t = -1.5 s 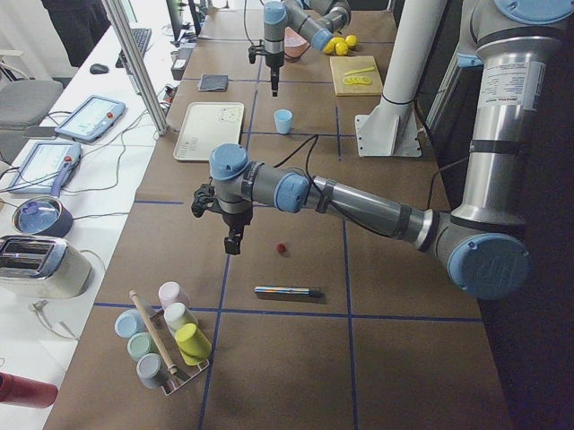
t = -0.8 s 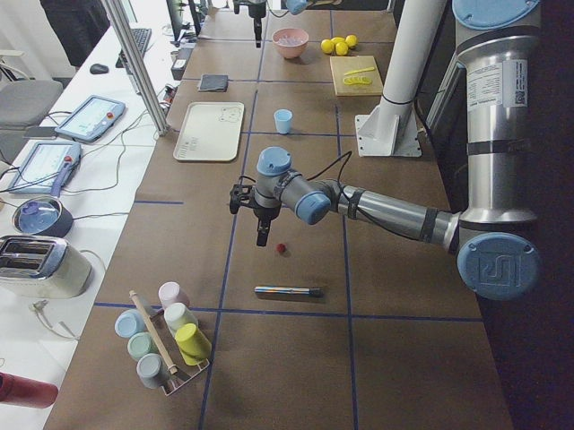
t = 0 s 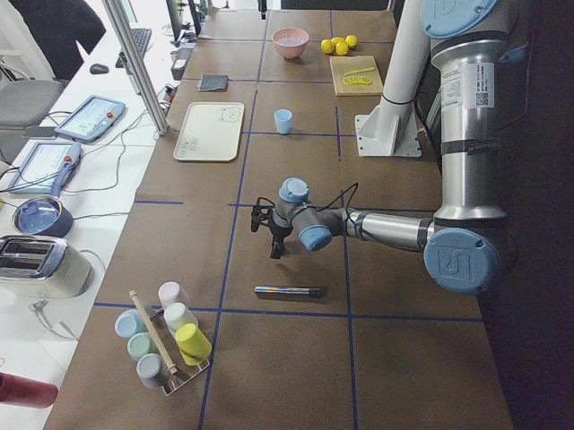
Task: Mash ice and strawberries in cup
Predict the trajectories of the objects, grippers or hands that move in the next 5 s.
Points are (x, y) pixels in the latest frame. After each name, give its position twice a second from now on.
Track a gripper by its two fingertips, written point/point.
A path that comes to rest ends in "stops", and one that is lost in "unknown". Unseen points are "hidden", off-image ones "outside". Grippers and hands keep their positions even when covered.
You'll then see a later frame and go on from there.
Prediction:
red strawberry: (281, 248) (281, 248) (281, 248) (281, 248) (281, 248) (281, 248) (280, 236) (280, 209) (279, 161) (278, 116) hidden
robot's left gripper: (273, 257)/(275, 236) (274, 257)/(276, 236) (280, 259)/(281, 237) (282, 259)/(283, 239) (281, 258)/(283, 241) (281, 255)/(282, 245) (280, 247)/(281, 239) (277, 215)/(278, 208) (271, 158)/(271, 152) (279, 120)/(278, 114) (285, 107)/(284, 102)
robot's right gripper: (262, 24)/(259, 16) (262, 22)/(259, 15) (262, 22)/(259, 15) (262, 22)/(259, 15) (262, 22)/(259, 15) (262, 22)/(259, 15) (263, 22)/(260, 15) (268, 17)/(265, 10) (278, 12)/(275, 5) (286, 9)/(284, 3) (288, 9)/(285, 4)

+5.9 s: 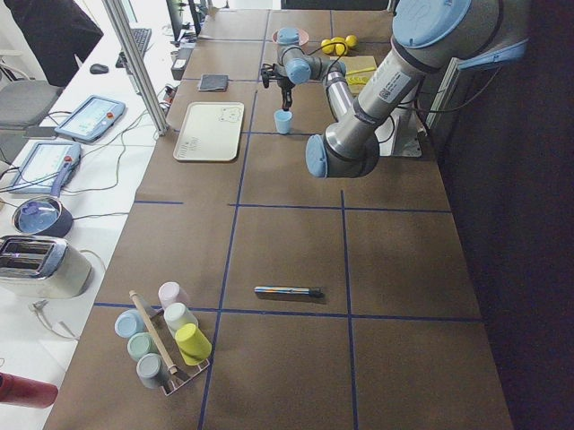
robot's left gripper: (286, 112)/(285, 107) (287, 114)/(286, 106) (285, 116)/(283, 101) (275, 137)/(277, 122) (274, 171)/(277, 155) (274, 213)/(278, 193) (270, 259)/(273, 234) (268, 284)/(271, 258) (262, 291)/(262, 266) (265, 296)/(265, 271) (269, 300)/(270, 275)

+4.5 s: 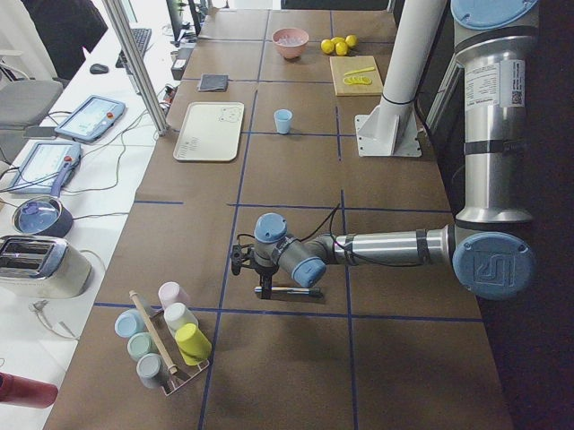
steel muddler with black tip: (288, 291) (288, 291) (288, 291) (288, 291) (288, 291) (287, 286) (282, 262) (272, 232) (251, 182) (248, 146) (257, 117)
robot's left gripper: (265, 296)/(265, 271) (269, 300)/(269, 275) (272, 306)/(272, 281) (272, 306)/(272, 281) (273, 304)/(273, 280) (273, 296)/(273, 286) (273, 283)/(274, 275) (250, 231)/(252, 223) (225, 183)/(229, 177) (234, 122)/(238, 117) (242, 79)/(247, 74)

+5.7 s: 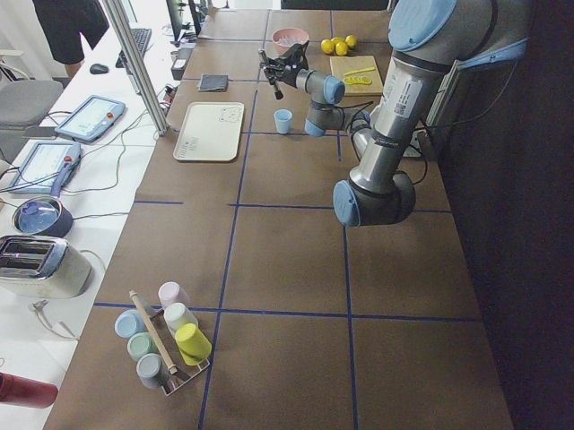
steel muddler with black tip: (271, 75) (271, 81) (272, 86) (273, 91) (274, 96) (276, 99) (278, 103) (278, 98) (274, 82) (261, 94) (246, 110)
robot's left gripper: (260, 66)/(265, 61) (258, 73)/(263, 69) (263, 78)/(268, 74) (265, 82)/(269, 78) (265, 86)/(270, 82) (267, 92)/(272, 88) (270, 94)/(274, 90) (270, 89)/(275, 85) (265, 75)/(270, 71) (249, 69)/(254, 65) (231, 105)/(235, 99)

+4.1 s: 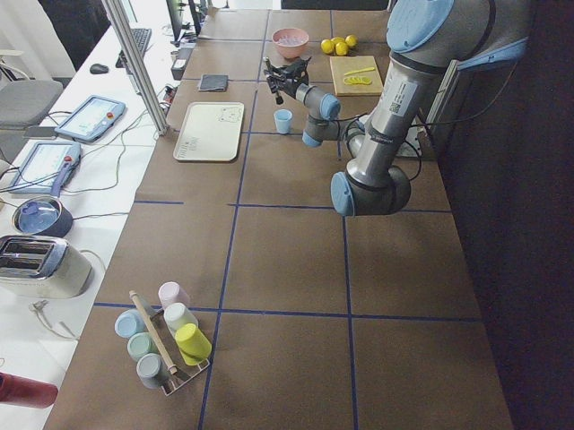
steel muddler with black tip: (274, 81) (259, 96) (245, 112) (250, 141) (255, 171) (266, 220) (272, 259) (275, 273) (278, 280) (281, 287) (283, 292)
robot's left gripper: (264, 73)/(270, 68) (246, 72)/(251, 68) (231, 109)/(234, 103) (238, 143)/(239, 136) (240, 178)/(239, 171) (252, 232)/(252, 224) (255, 269)/(256, 261) (260, 280)/(261, 272) (263, 286)/(264, 279) (266, 293)/(268, 286) (265, 297)/(268, 280)

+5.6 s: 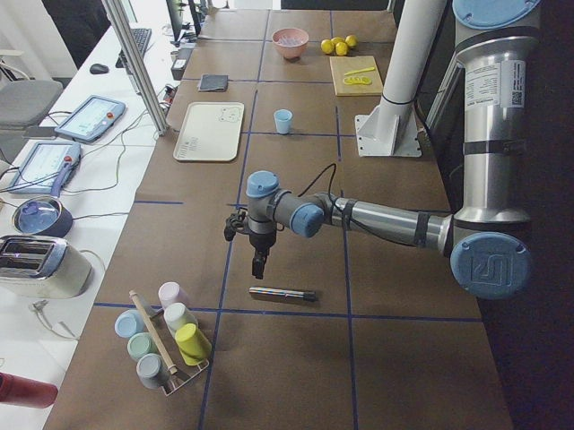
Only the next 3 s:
robot's left gripper: (260, 278)/(266, 256) (253, 279)/(261, 252) (254, 309)/(260, 275) (248, 311)/(255, 278) (245, 315)/(253, 281) stops

